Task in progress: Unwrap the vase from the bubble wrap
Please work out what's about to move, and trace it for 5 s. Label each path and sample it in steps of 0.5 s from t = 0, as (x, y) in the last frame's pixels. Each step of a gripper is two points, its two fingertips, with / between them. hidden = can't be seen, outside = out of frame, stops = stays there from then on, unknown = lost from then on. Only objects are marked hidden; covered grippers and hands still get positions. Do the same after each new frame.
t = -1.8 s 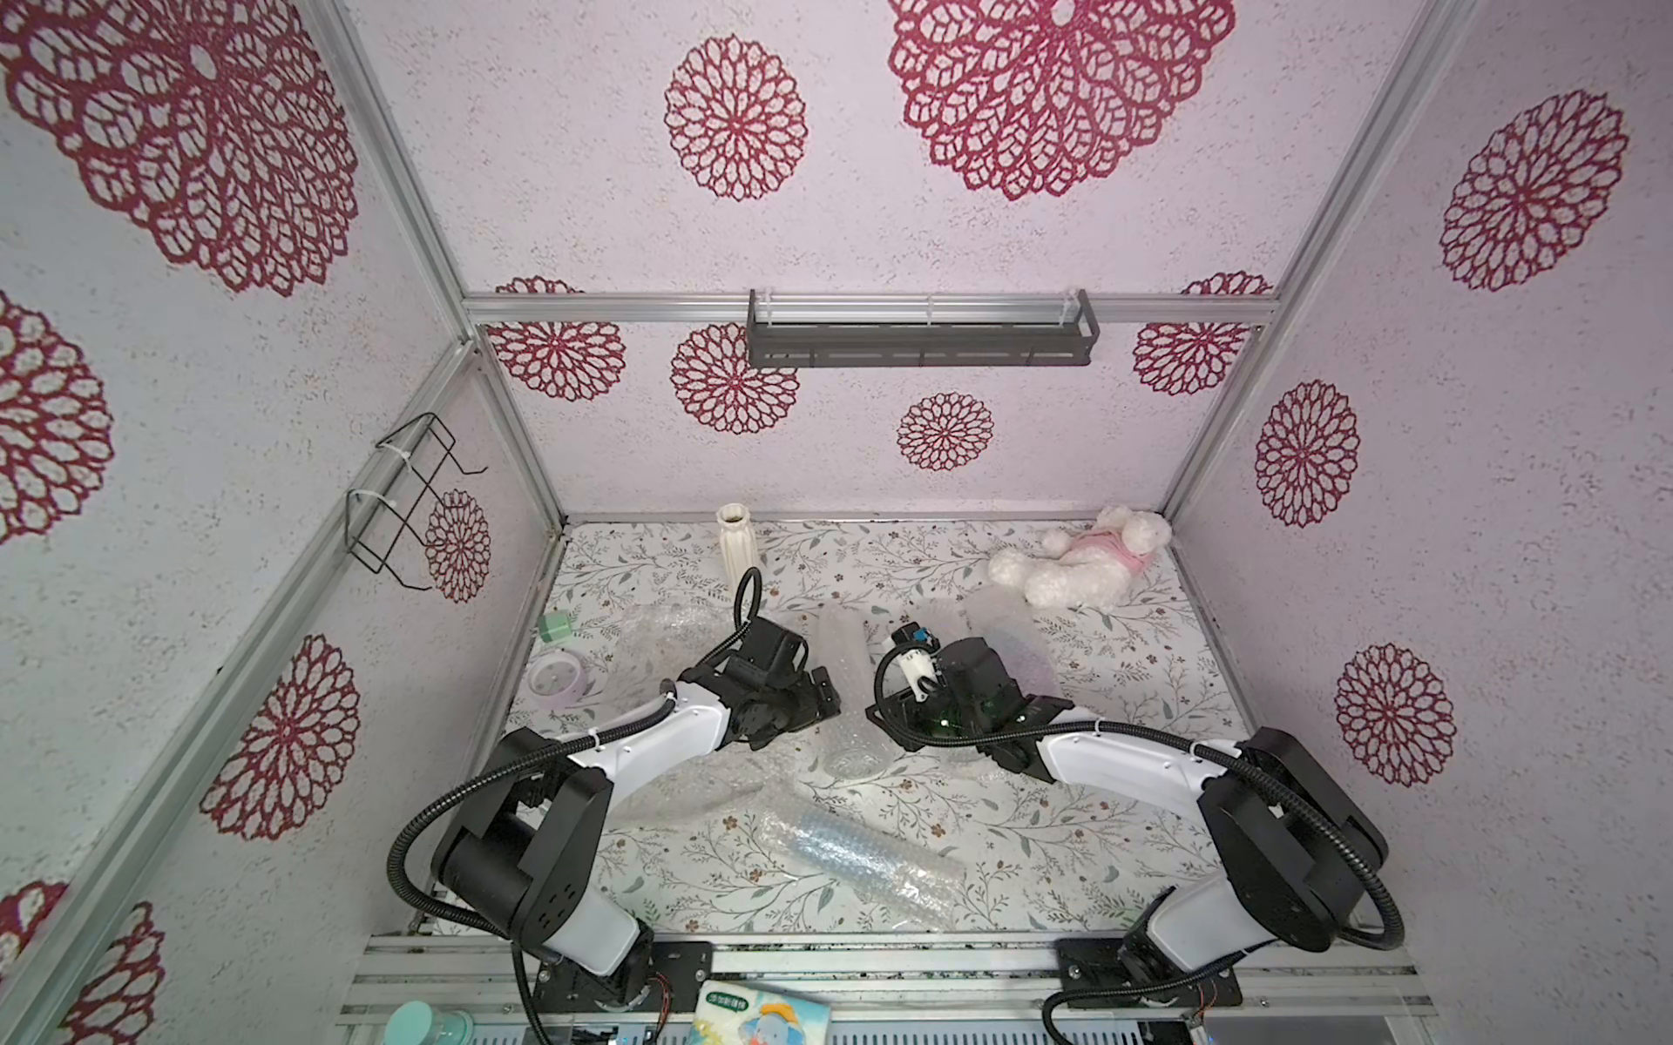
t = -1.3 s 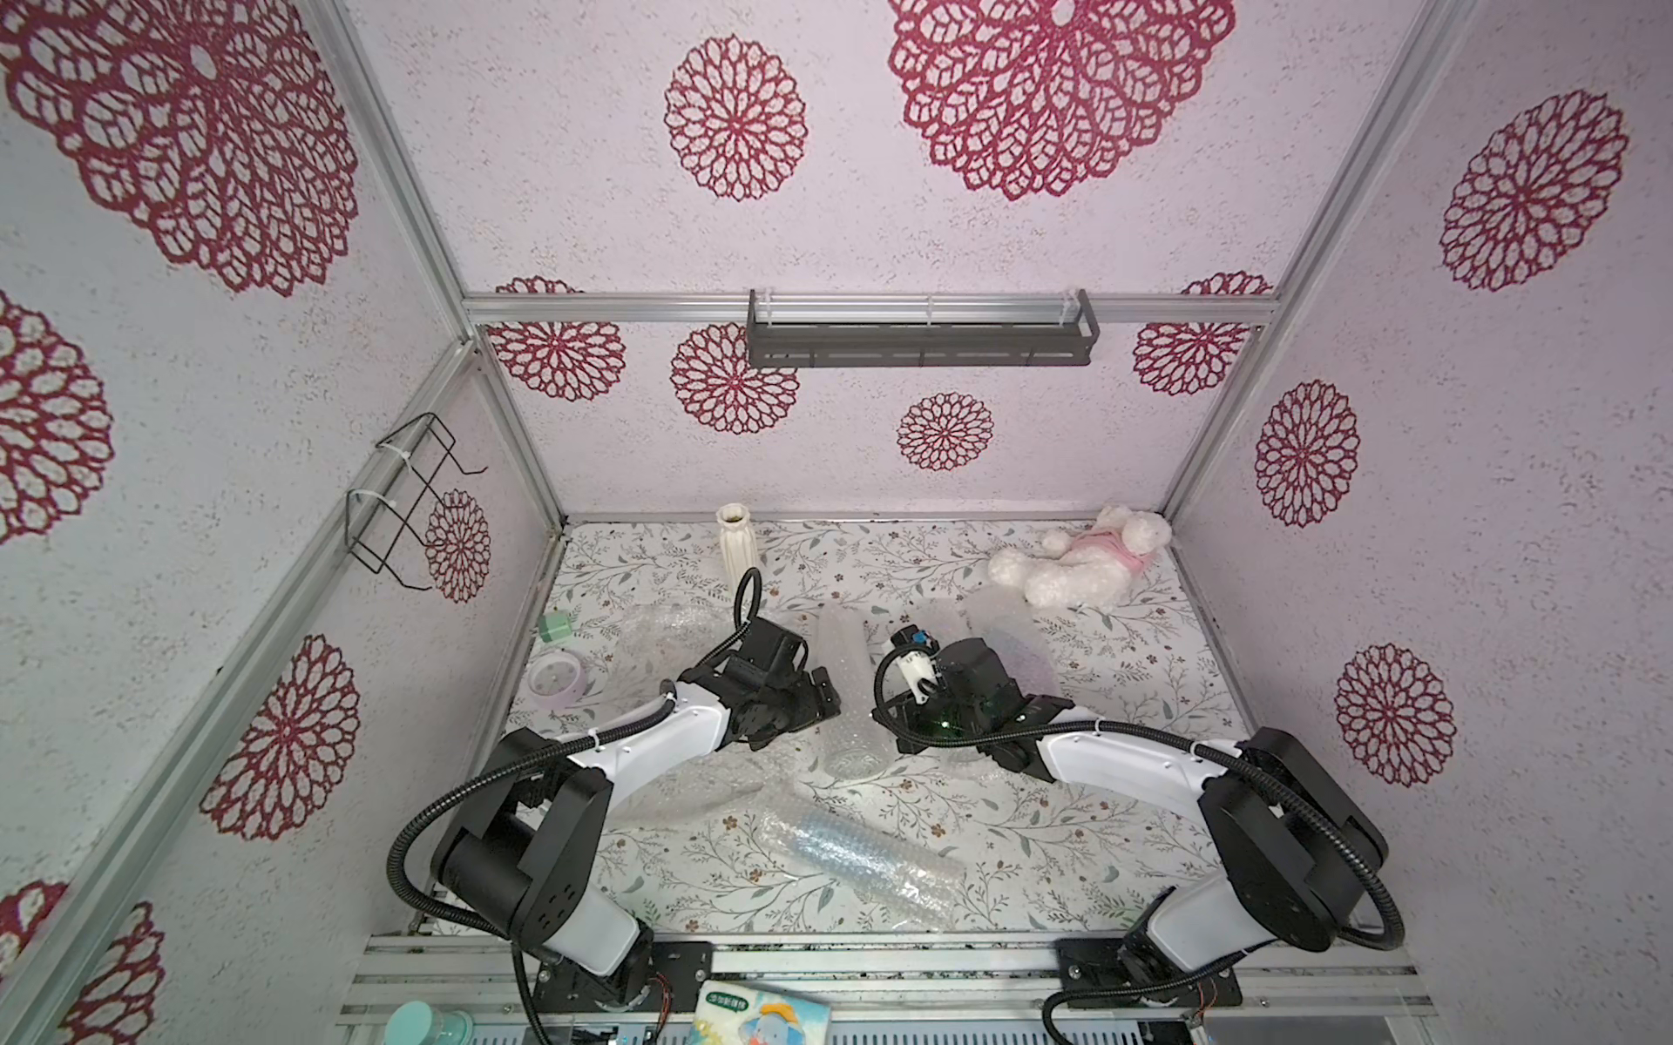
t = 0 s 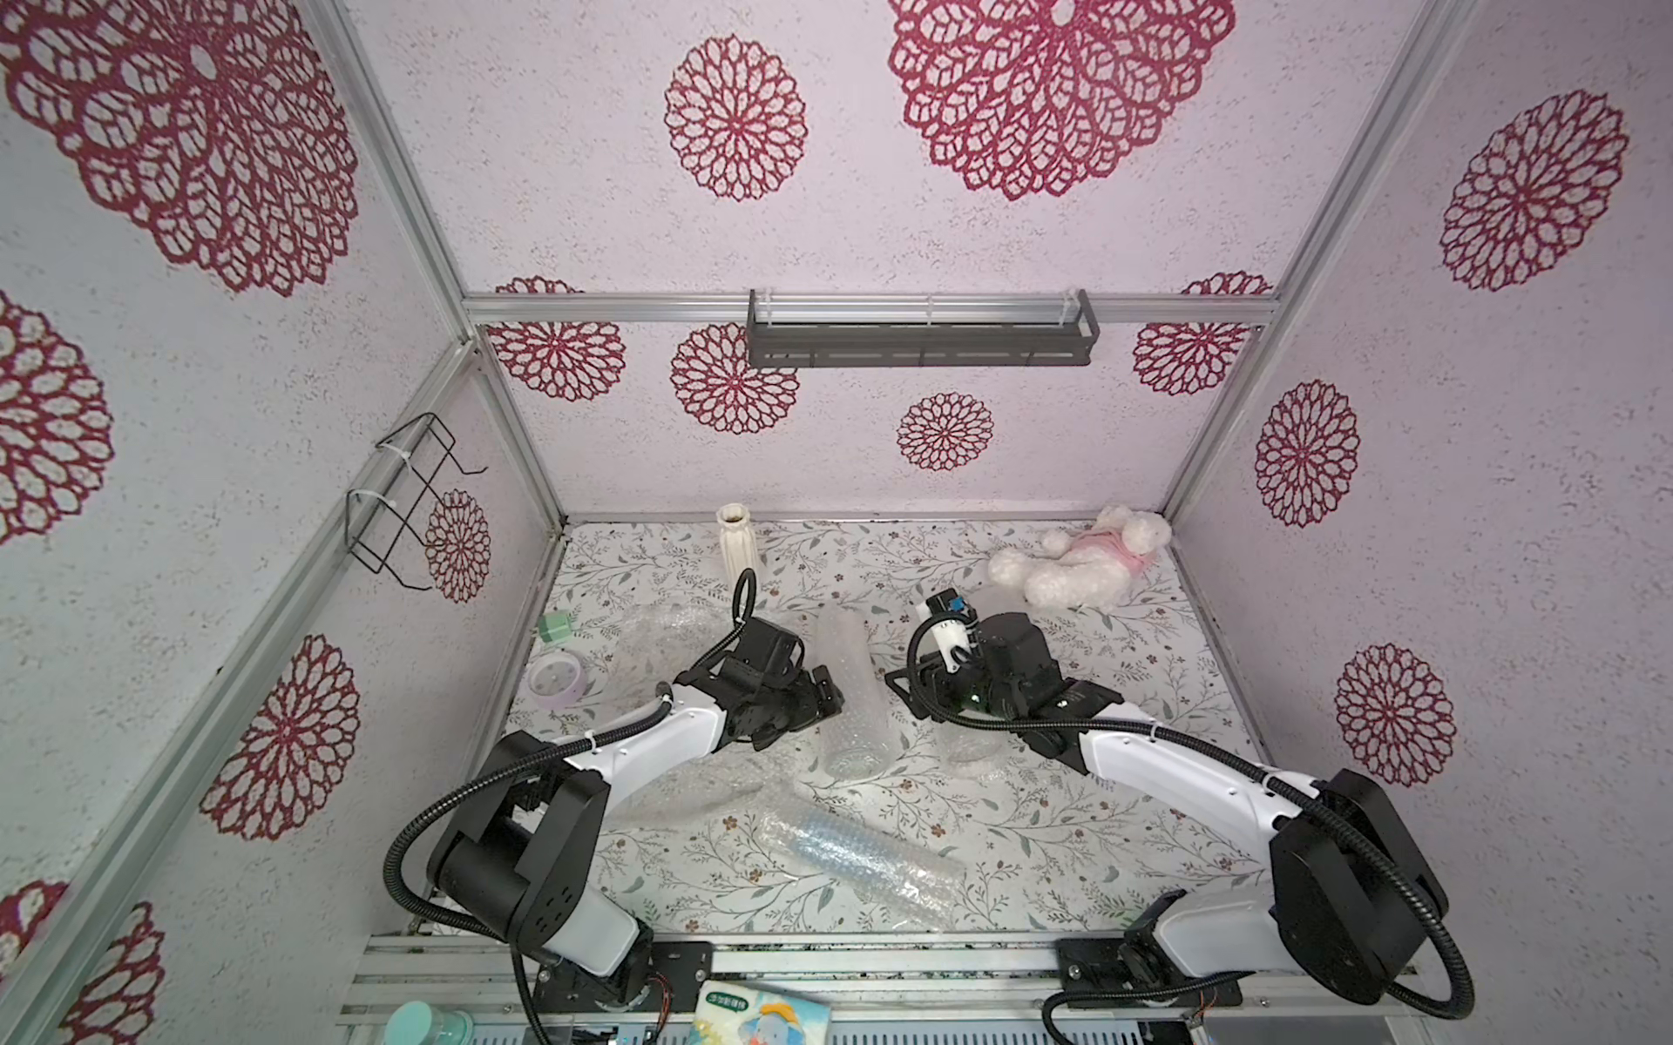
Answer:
clear glass vase: (850, 692) (843, 692) (850, 692) (860, 692) (865, 692) (869, 692) (875, 692) (885, 691) stops
bubble wrap sheet: (850, 695) (843, 693) (849, 692) (857, 692) (861, 692) (865, 692) (870, 692) (878, 691) stops
robot's left gripper: (791, 726)/(843, 701) (792, 715)/(838, 687) (791, 696)/(820, 682) (843, 687)/(858, 680) (844, 674)/(862, 665) (801, 704)/(818, 696) (806, 714)/(822, 707) (827, 705)/(842, 698) (858, 693)/(872, 686) (855, 700)/(869, 693) (833, 709)/(847, 702)
robot's right gripper: (887, 678)/(920, 661) (873, 640)/(904, 628) (879, 633)/(910, 621) (894, 630)/(927, 619) (906, 637)/(940, 628) (911, 630)/(947, 624) (899, 568)/(935, 563) (890, 552)/(927, 544) (891, 577)/(927, 567) (893, 604)/(928, 595) (892, 615)/(921, 608)

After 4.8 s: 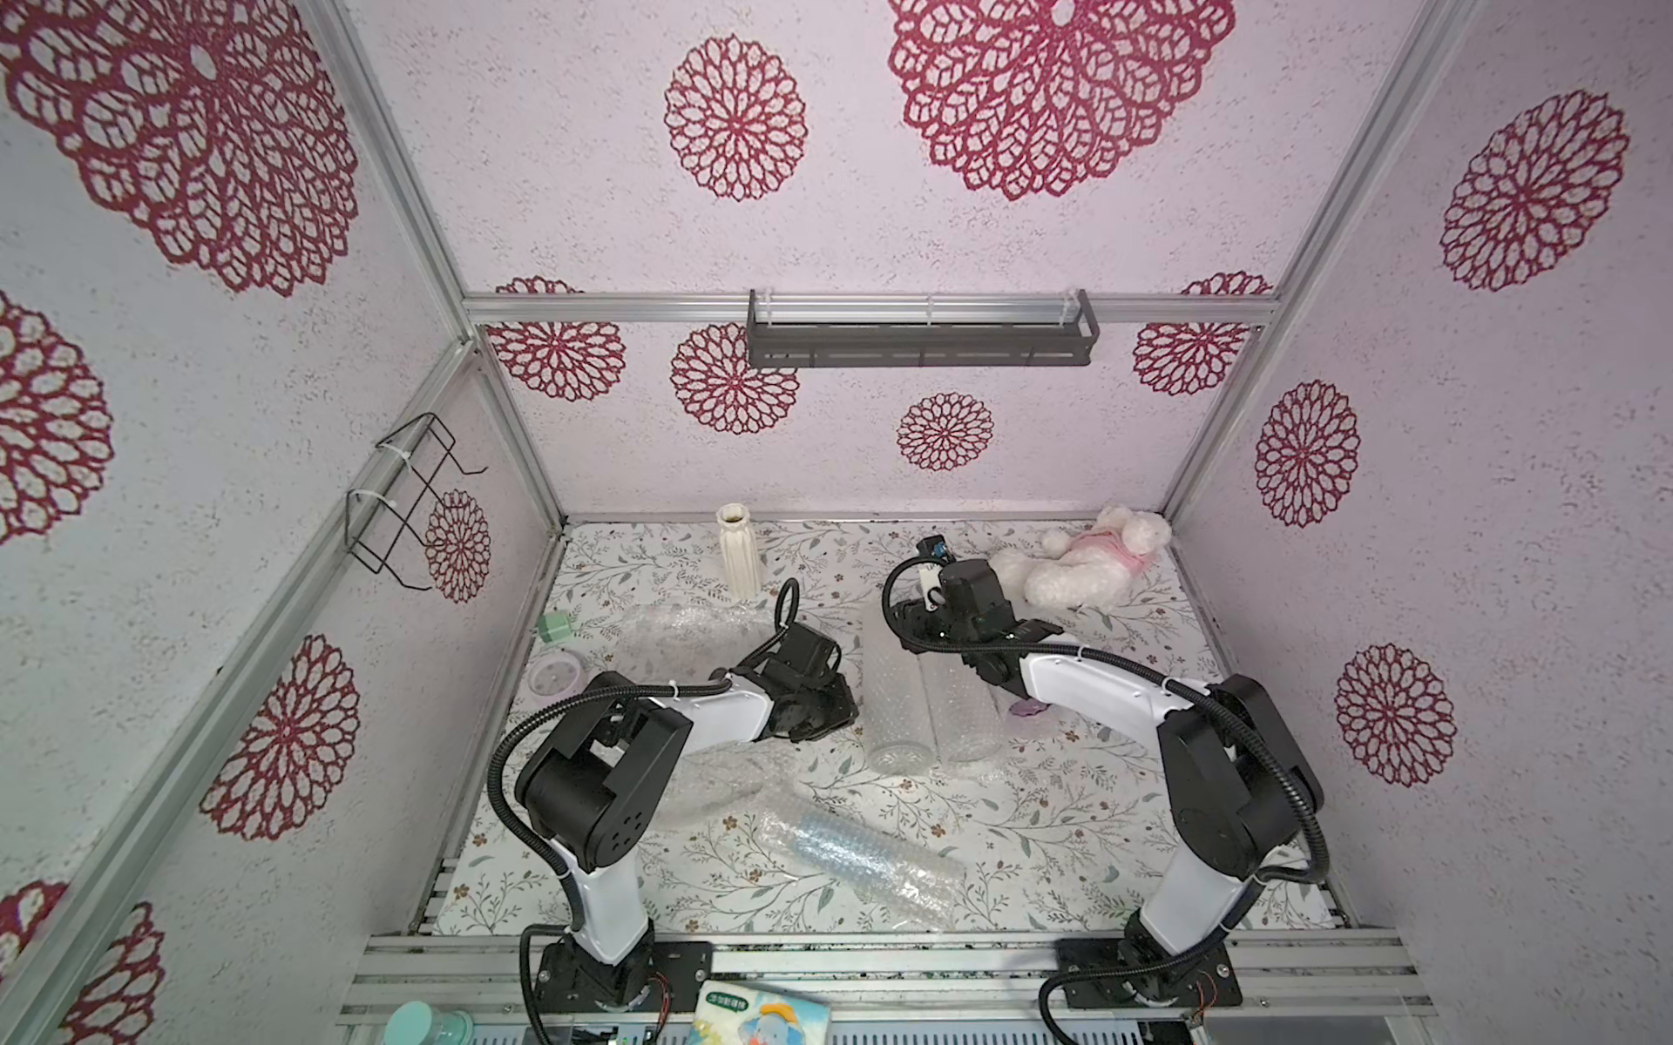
robot's left gripper: (842, 718)/(856, 712) (831, 706)/(845, 698) (834, 701)/(847, 694) (830, 671)/(844, 664) (809, 653)/(825, 645) (808, 657)/(825, 648) (813, 653)/(831, 645) (802, 668)/(823, 658) (808, 663)/(828, 654) (809, 662)/(829, 653) (842, 647)/(863, 638)
robot's right gripper: (892, 611)/(926, 602) (893, 620)/(916, 615) (896, 621)/(898, 620) (894, 605)/(896, 605) (861, 591)/(863, 591) (857, 602)/(859, 602) (868, 588)/(870, 587) (885, 595)/(914, 591) (891, 613)/(908, 611) (896, 623)/(898, 623) (910, 616)/(912, 615)

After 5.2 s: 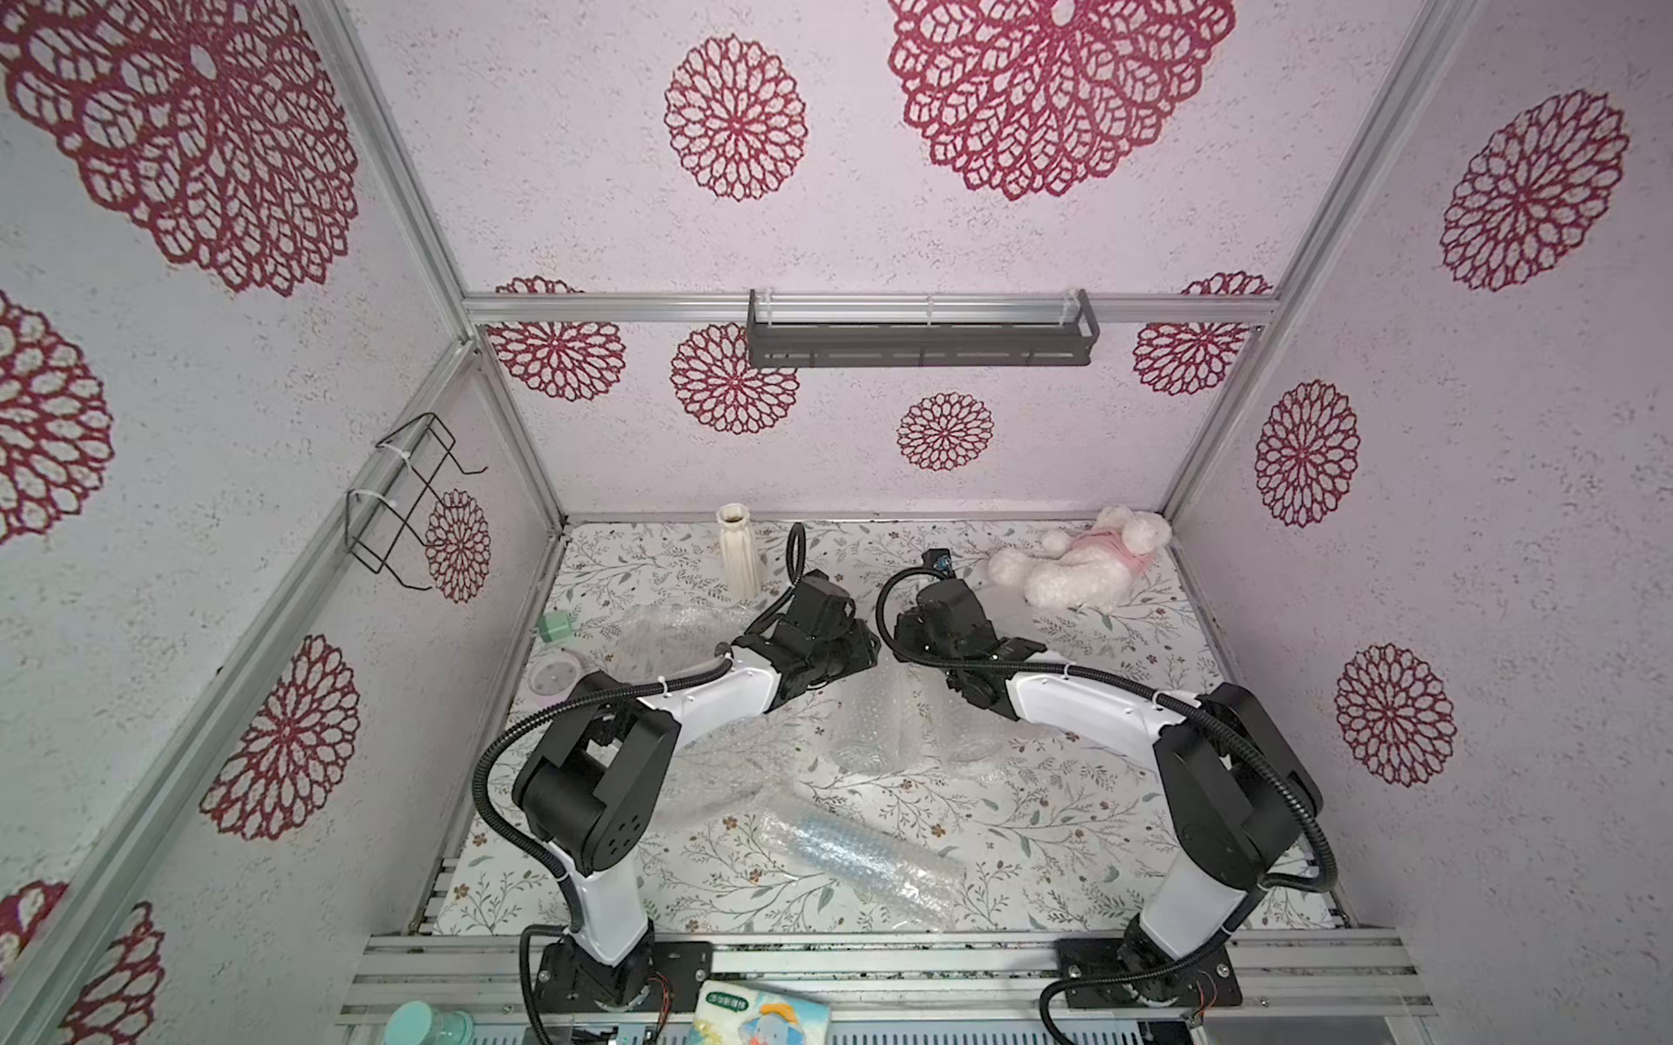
clear glass vase: (873, 687) (873, 687) (863, 687) (850, 687) (838, 685) (830, 684) (819, 684) (822, 681) (826, 680) stops
robot's left gripper: (855, 651)/(878, 642) (859, 665)/(880, 658) (844, 664)/(865, 657) (823, 667)/(844, 659) (834, 666)/(858, 663) (819, 674)/(843, 672) (780, 666)/(810, 663) (806, 612)/(861, 614) (810, 636)/(861, 648) (819, 646)/(864, 658) (824, 632)/(865, 642)
robot's right gripper: (908, 615)/(910, 614) (906, 612)/(908, 612) (906, 606)/(908, 606) (905, 603)/(907, 603) (922, 598)/(924, 598) (930, 599)/(932, 599) (942, 597)/(980, 600) (963, 637)/(1021, 637) (964, 663)/(1023, 658) (967, 660)/(1027, 655) (977, 654)/(1037, 649)

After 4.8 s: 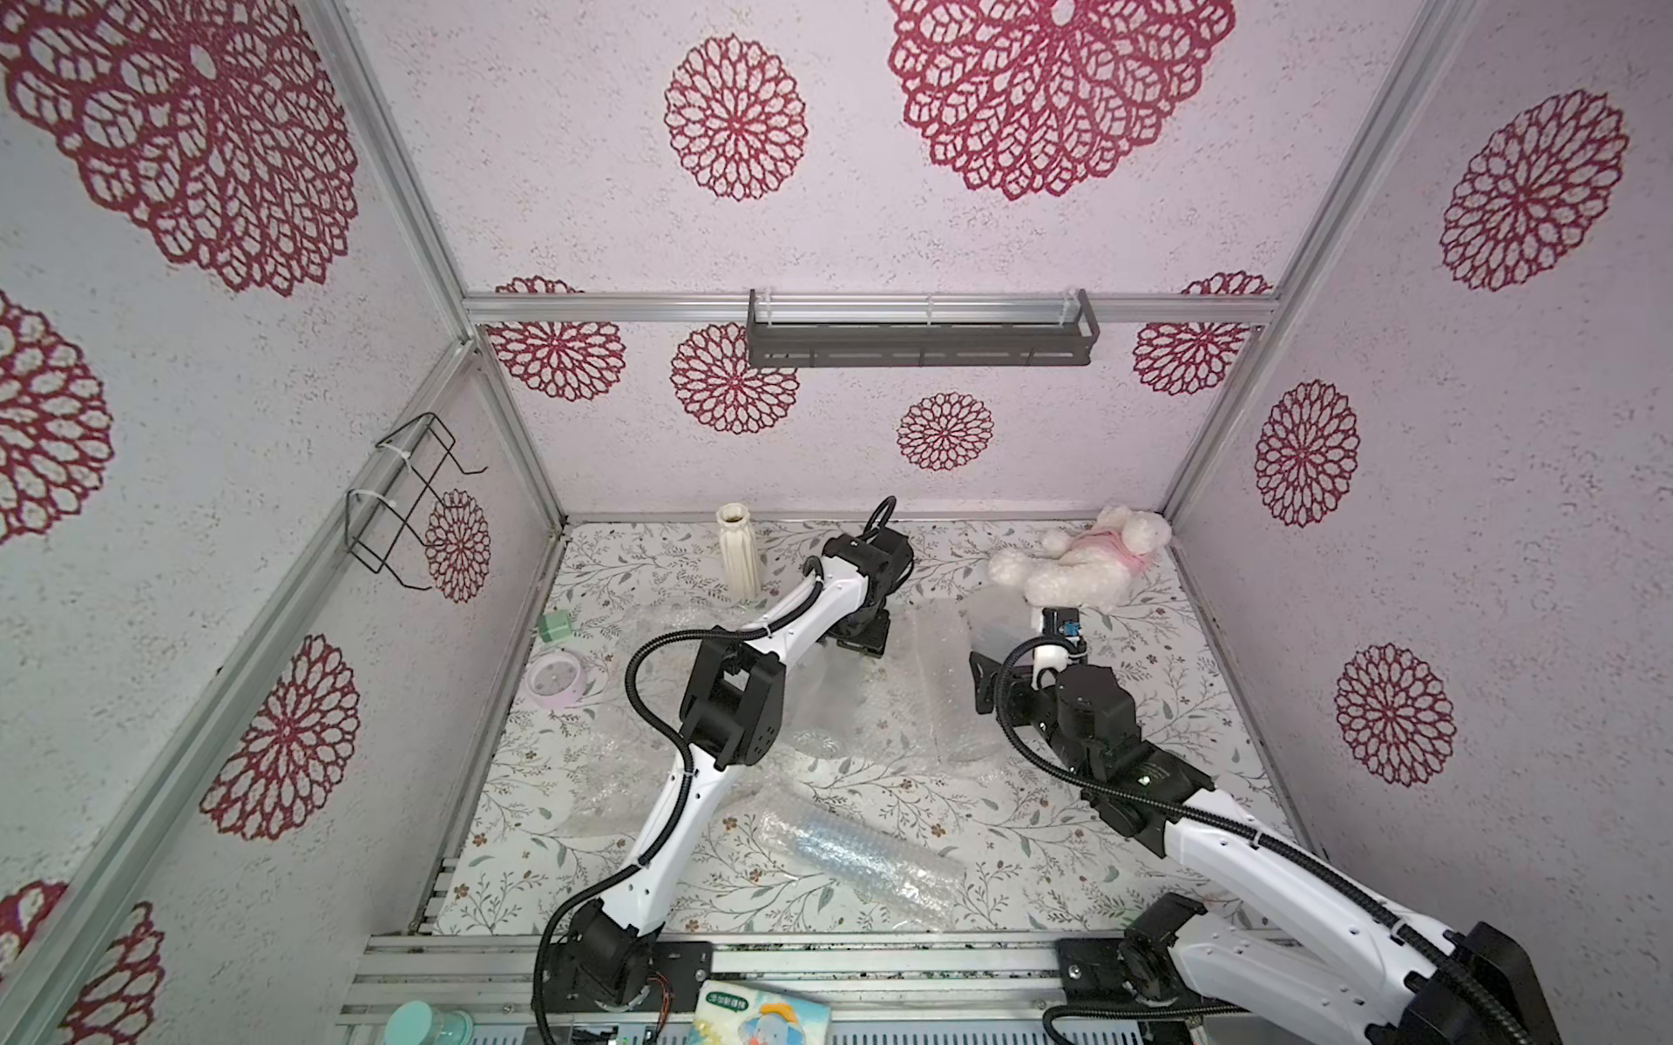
clear glass vase: (834, 677) (830, 648) (821, 629) (817, 615) (825, 569) (820, 540) (807, 527) stops
robot's left gripper: (825, 641)/(865, 651) (817, 593)/(861, 602) (798, 592)/(845, 598) (789, 583)/(838, 588) (811, 516)/(860, 521) (806, 501)/(850, 505) (784, 480)/(827, 481) (785, 489)/(827, 490) (773, 470)/(827, 469) (770, 467)/(828, 467) (754, 451)/(818, 450)

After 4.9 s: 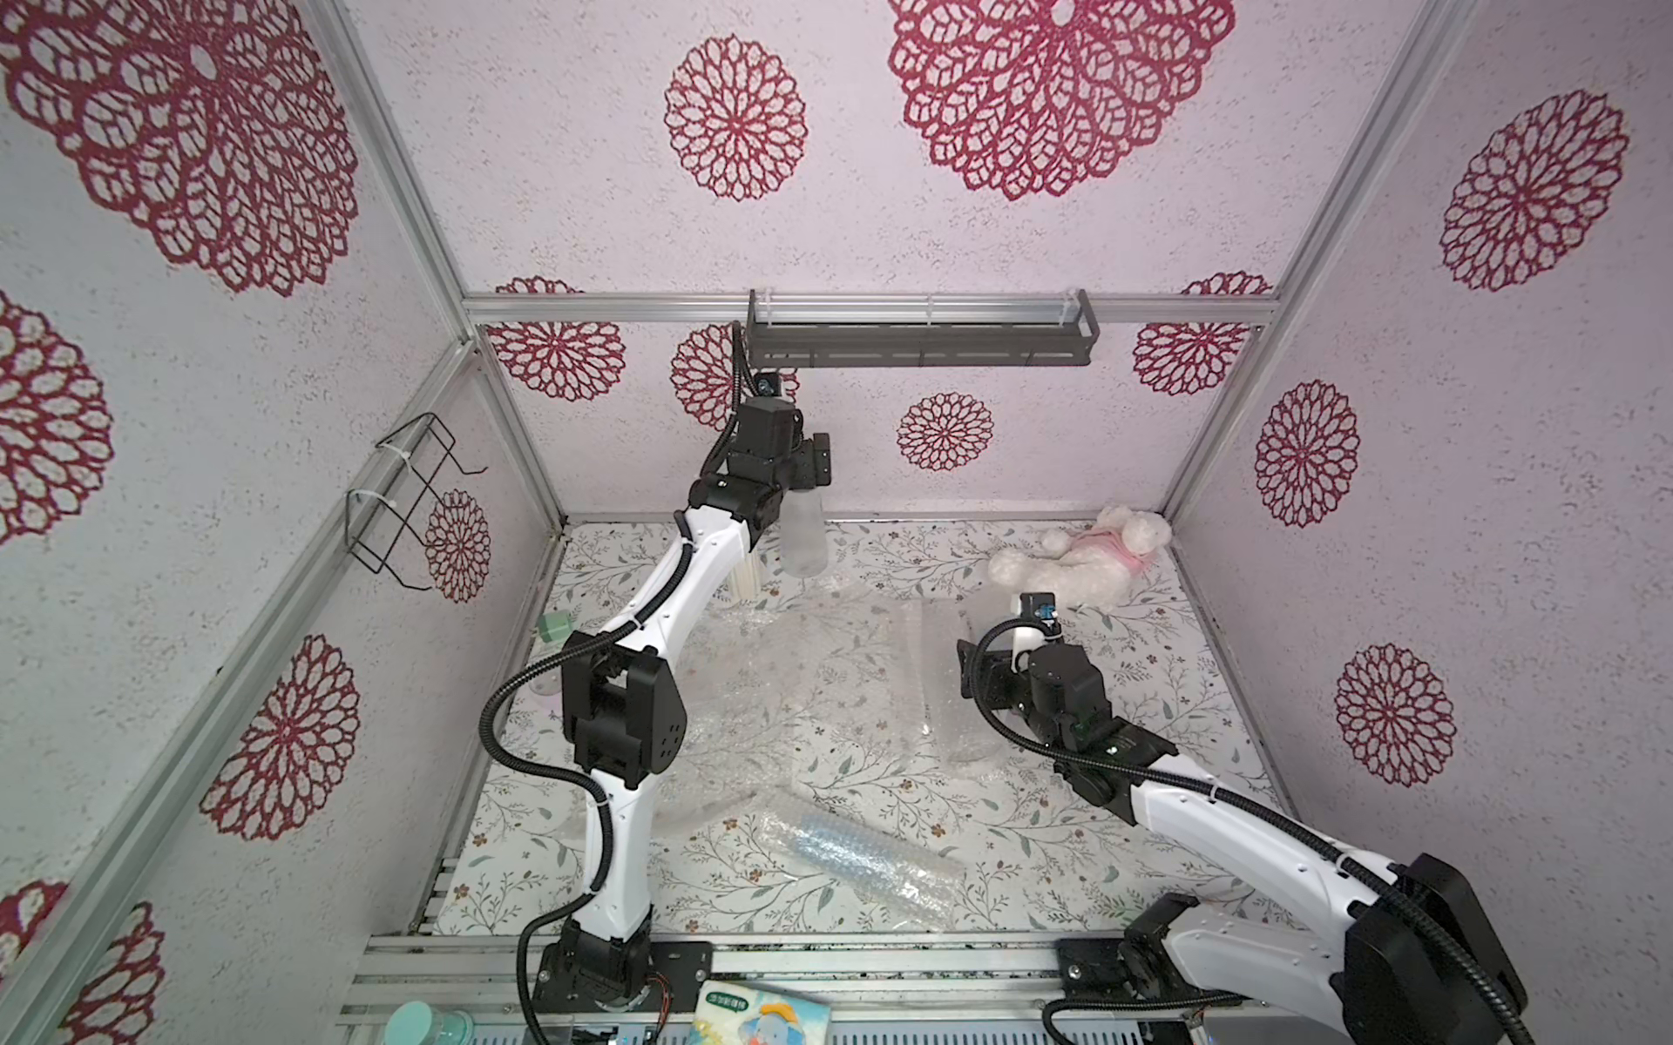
robot's left gripper: (756, 447)/(820, 445) (752, 484)/(818, 484) (752, 508)/(821, 508) (731, 556)/(802, 556) (734, 574)/(805, 577) (752, 580)/(820, 586) (750, 573)/(819, 579) (754, 580)/(822, 586) stops
robot's right gripper: (961, 644)/(1019, 641) (974, 659)/(1033, 658) (979, 675)/(1037, 676) (972, 681)/(1029, 680) (964, 691)/(1018, 690) (953, 686)/(1006, 686) (975, 695)/(1029, 698) (996, 703)/(1053, 706) (991, 696)/(1045, 698) (940, 675)/(991, 672) (930, 691)/(980, 688)

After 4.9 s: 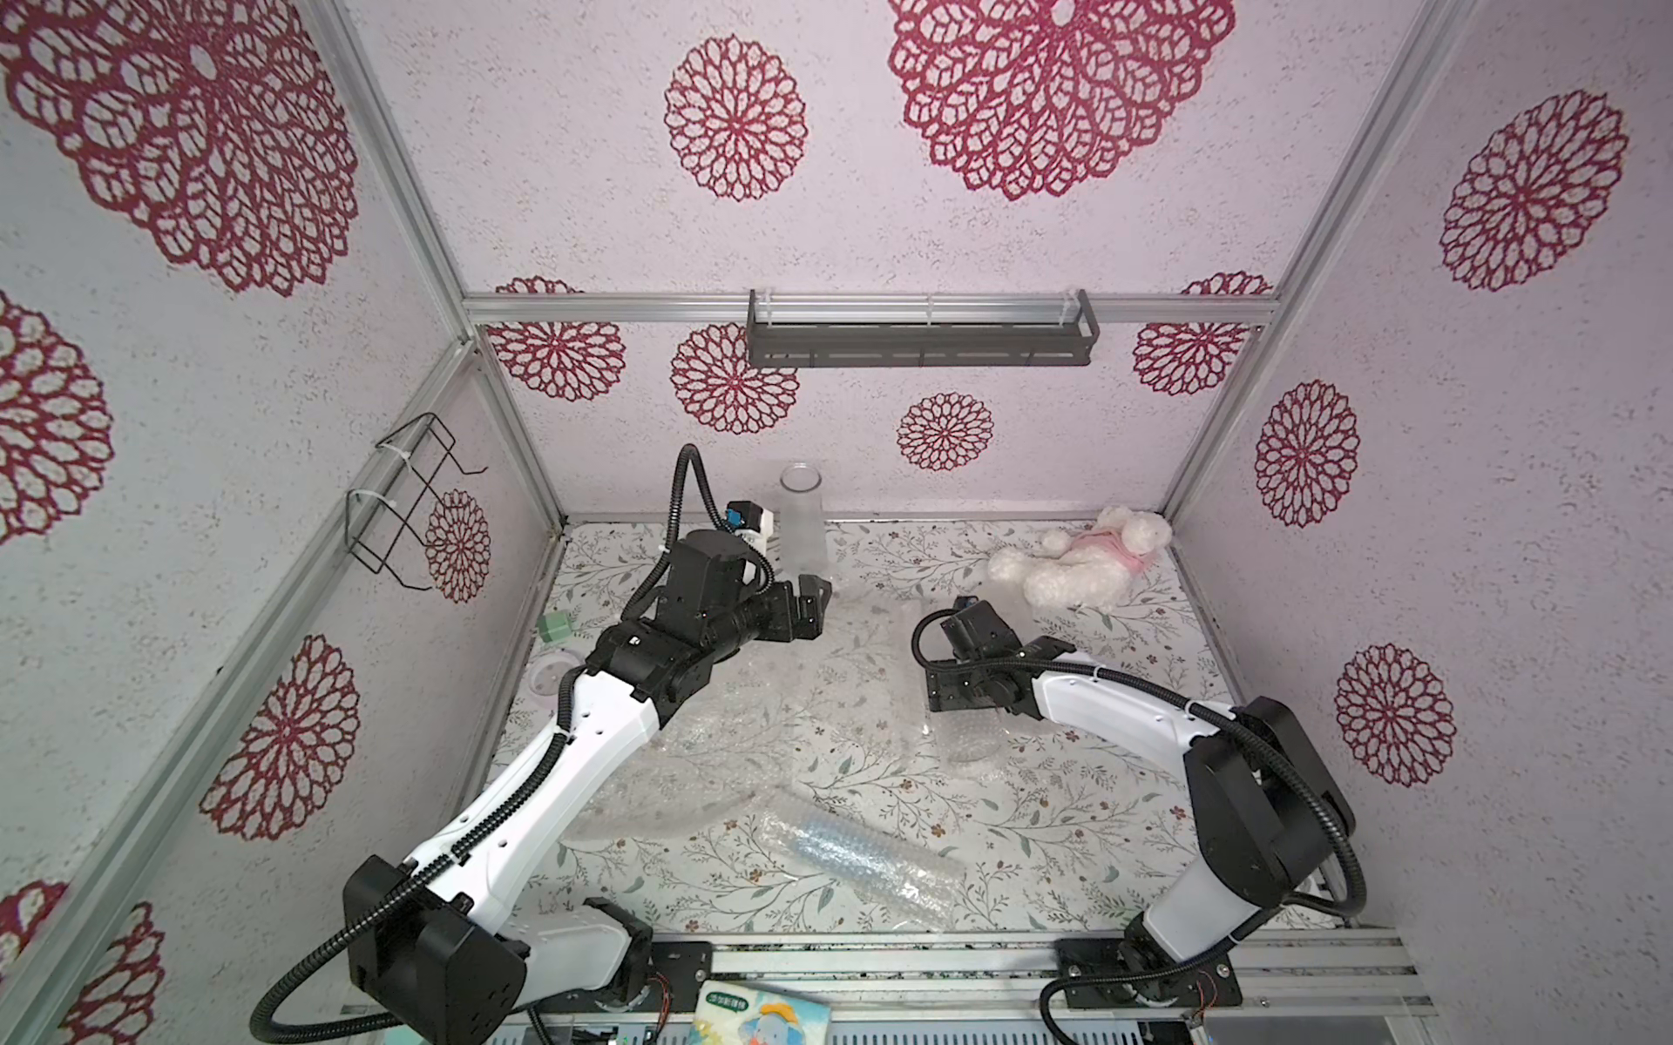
bubble wrap sheet: (844, 684) (844, 684) (844, 684) (844, 684) (837, 688) (826, 692) (823, 692) (821, 692) (793, 687) (760, 693) (733, 707)
bubble-wrapped whitish vase: (954, 682) (949, 703) (951, 721) stops
robot's left gripper: (764, 585)/(829, 589) (757, 583)/(824, 586) (764, 590)/(832, 593) (792, 648)/(857, 643) (756, 687)/(820, 676) (713, 712)/(752, 692) (715, 704)/(747, 683) (727, 686)/(739, 677) (709, 658)/(710, 657) (593, 719)/(593, 717) (575, 753)/(603, 685)
robot's right gripper: (932, 688)/(982, 684) (927, 721)/(974, 715) (936, 751)/(991, 745) (920, 753)/(980, 746) (910, 743)/(964, 739) (908, 749)/(960, 741) (911, 754)/(962, 745) (917, 757)/(969, 748) (924, 756)/(976, 747) (926, 752)/(980, 743) (924, 738)/(984, 728)

